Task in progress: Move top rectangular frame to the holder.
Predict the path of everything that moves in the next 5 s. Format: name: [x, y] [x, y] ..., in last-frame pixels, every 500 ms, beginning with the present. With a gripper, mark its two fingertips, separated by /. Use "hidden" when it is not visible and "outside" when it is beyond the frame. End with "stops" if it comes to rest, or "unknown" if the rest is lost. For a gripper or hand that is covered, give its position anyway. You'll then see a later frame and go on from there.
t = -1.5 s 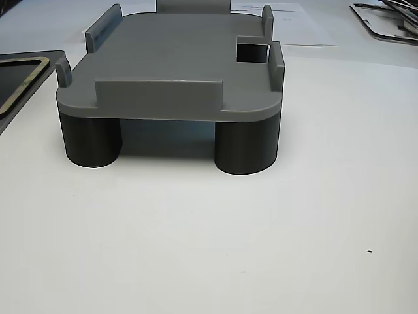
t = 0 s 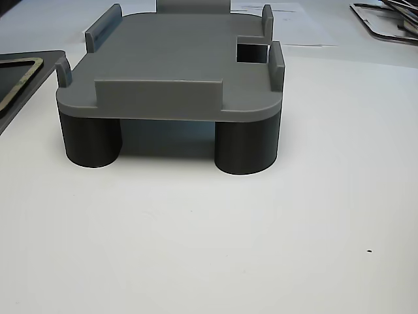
black rectangular frame with tan adhesive: [3, 81] hidden hidden hidden [198, 3] [193, 10] [187, 16] [182, 22] [177, 26] [176, 28] [177, 30]
black robot gripper: outside outside outside outside [107, 25]/[122, 19] [98, 34]/[113, 29] [89, 43]/[104, 38] [82, 49]/[98, 44] [78, 53]/[94, 48] [78, 56]/[94, 51] [80, 57]/[95, 52]

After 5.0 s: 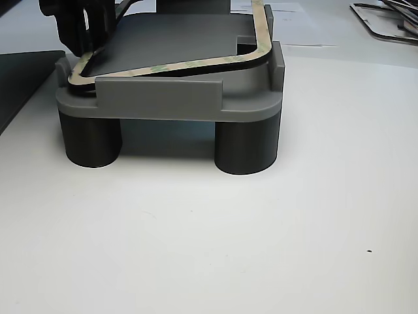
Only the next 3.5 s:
black rectangular frame with tan adhesive: [177, 30] [178, 37] [179, 44] [180, 50] stops

